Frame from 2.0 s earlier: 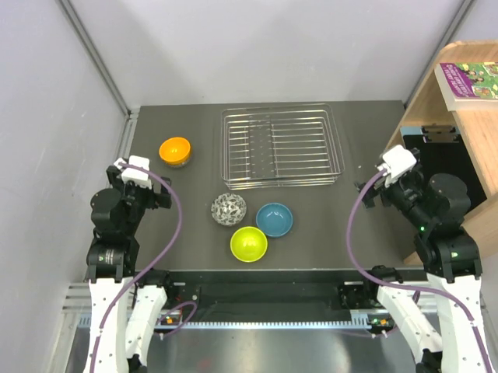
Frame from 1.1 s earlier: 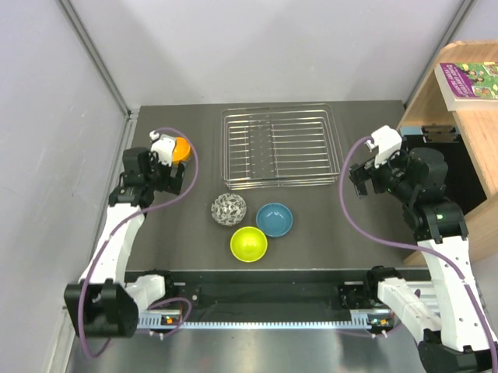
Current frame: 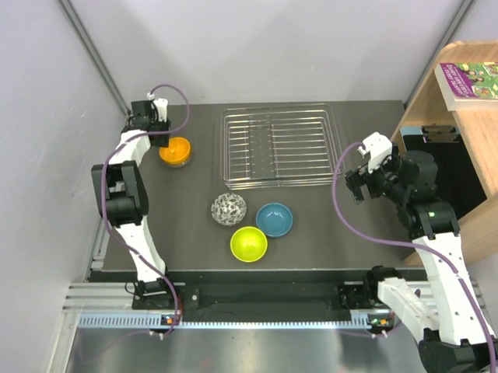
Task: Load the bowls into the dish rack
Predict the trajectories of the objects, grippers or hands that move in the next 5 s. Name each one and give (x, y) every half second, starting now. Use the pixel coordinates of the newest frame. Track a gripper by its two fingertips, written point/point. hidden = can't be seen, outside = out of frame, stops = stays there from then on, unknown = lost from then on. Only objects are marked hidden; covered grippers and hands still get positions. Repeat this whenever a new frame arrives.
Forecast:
orange bowl: (175, 151) (175, 151) (177, 149) (177, 148) (180, 140) (195, 131) (243, 144) (254, 149) (261, 153) stops
robot's left gripper: (154, 141)/(166, 142) (159, 145)/(166, 146) (163, 147)/(163, 147) (164, 145)/(164, 145) (163, 131)/(163, 131) (174, 116)/(174, 116) (234, 129)/(234, 129) (247, 134)/(247, 134) (252, 136)/(252, 136) (254, 135)/(254, 135) (256, 137)/(256, 137)
robot's right gripper: (347, 182)/(375, 164) (346, 182)/(373, 164) (344, 181)/(371, 164) (340, 171)/(365, 154) (314, 156)/(335, 137) (282, 147)/(295, 131) (269, 140)/(271, 135) (272, 135)/(267, 140) (272, 141)/(268, 143) (265, 150)/(265, 149) (265, 148)/(264, 148)

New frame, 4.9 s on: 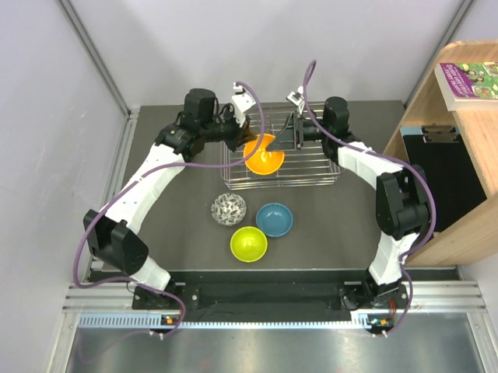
orange bowl: (264, 154) (265, 152) (265, 153) (267, 152) (269, 153) (271, 153) (277, 150) (275, 151) (279, 152) (274, 153) (273, 161)
robot's left gripper: (256, 136)/(256, 136) (258, 134)/(258, 134) (258, 135)/(258, 135) (263, 132)/(263, 132) (264, 131)/(264, 132) (258, 128)/(266, 141) (259, 137)/(268, 150) (265, 140)/(266, 142) (267, 144)/(275, 156) (270, 142)/(272, 144) (269, 148)/(271, 151)
robot's right gripper: (265, 149)/(264, 148) (265, 153)/(265, 153) (265, 154)/(265, 155) (262, 156)/(263, 157) (261, 157)/(261, 158) (263, 157)/(267, 157) (272, 153)/(276, 152) (274, 155)/(278, 155) (276, 155)/(280, 153) (275, 157)/(280, 156) (269, 154)/(285, 149)

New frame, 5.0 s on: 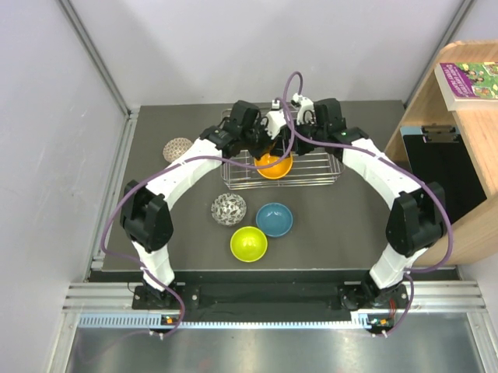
orange bowl: (273, 162) (275, 157) (270, 152) stops
robot's left gripper: (270, 148)/(271, 151) (271, 142)/(273, 145) (267, 139)/(269, 141) (267, 136)/(268, 138) (266, 137)/(268, 139) (271, 139)/(272, 141) (269, 138)/(271, 140) (267, 135)/(269, 137) (267, 134)/(270, 138) (256, 122)/(270, 140) (231, 117)/(248, 132)
robot's right gripper: (269, 154)/(285, 149) (265, 157)/(278, 152) (271, 152)/(275, 148) (276, 148)/(275, 145) (276, 148)/(276, 146) (275, 144)/(276, 143) (273, 146)/(275, 146) (272, 146)/(273, 148) (271, 146)/(272, 148) (270, 150)/(272, 151) (272, 147)/(278, 148)

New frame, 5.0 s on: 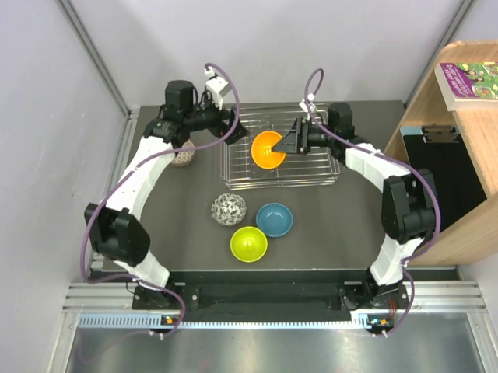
orange bowl: (268, 150) (288, 122) (286, 125) hidden hidden hidden hidden hidden hidden hidden hidden
robot's left gripper: (233, 116)/(249, 132) (199, 147)/(218, 155) (180, 156)/(200, 160) (178, 161)/(196, 164) (175, 167)/(192, 170) (174, 169)/(191, 172) stops
robot's right gripper: (272, 149)/(277, 150) (287, 123)/(301, 120) (279, 129)/(294, 120) (286, 123)/(298, 111) (274, 123)/(283, 107) (267, 129)/(273, 114) (265, 129)/(269, 113) (260, 130)/(263, 114) (260, 132)/(262, 116) (260, 136)/(264, 111) (260, 140)/(264, 115)

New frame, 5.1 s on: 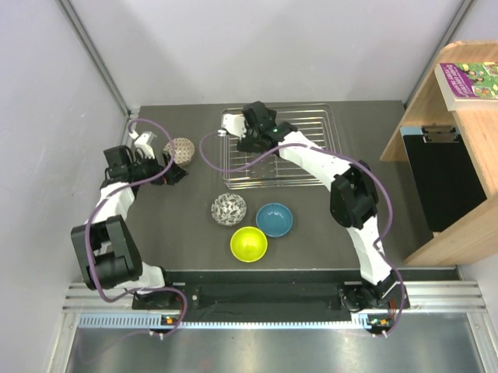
brown lattice-patterned bowl: (178, 152) (178, 152) (179, 152) (182, 153) (187, 153) (196, 152) (229, 169) (237, 173) (237, 174) (238, 176) (239, 179)
robot's left gripper: (170, 171)/(187, 172) (156, 146)/(175, 144) (161, 157)/(180, 154) (172, 157)/(178, 157) (178, 158)/(179, 158) (191, 144)/(192, 144) (227, 157)/(228, 158) (237, 161)/(238, 162) (235, 161)/(236, 162) (237, 163)/(238, 164) (238, 167)/(239, 168)
robot's right gripper: (260, 143)/(265, 117) (272, 152)/(285, 125) (276, 152)/(291, 126) (274, 157)/(289, 131) (264, 160)/(280, 137) (259, 157)/(270, 142) (250, 165)/(255, 159) (242, 176)/(244, 171) (246, 186)/(243, 184) (245, 181)/(242, 180) (244, 178)/(243, 177)

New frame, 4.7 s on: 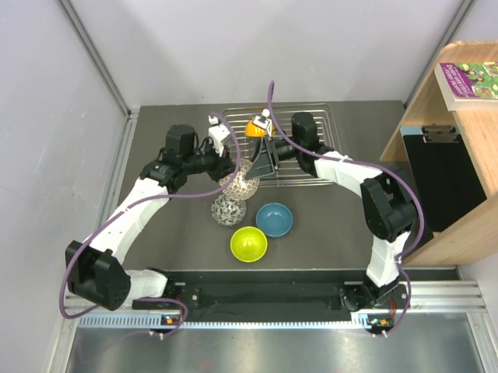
brown lattice-patterned bowl: (239, 180) (238, 178) (238, 177) (239, 179) (241, 179) (244, 173) (263, 153) (283, 134) (280, 138) (273, 145) hidden
robot's left gripper: (238, 166)/(239, 167) (237, 165)/(238, 166) (236, 163)/(237, 164) (236, 162)/(238, 164) (232, 154)/(246, 170) (212, 142)/(230, 158) (192, 142)/(212, 154) (183, 156)/(203, 165) stops
robot's right gripper: (244, 177)/(242, 176) (244, 179)/(243, 178) (243, 180)/(242, 179) (243, 178)/(242, 178) (244, 184)/(243, 183) (246, 181)/(248, 180) (259, 154)/(268, 150) (282, 138)/(297, 127) (283, 150)/(295, 135) (271, 156)/(280, 139) (264, 159)/(269, 141)

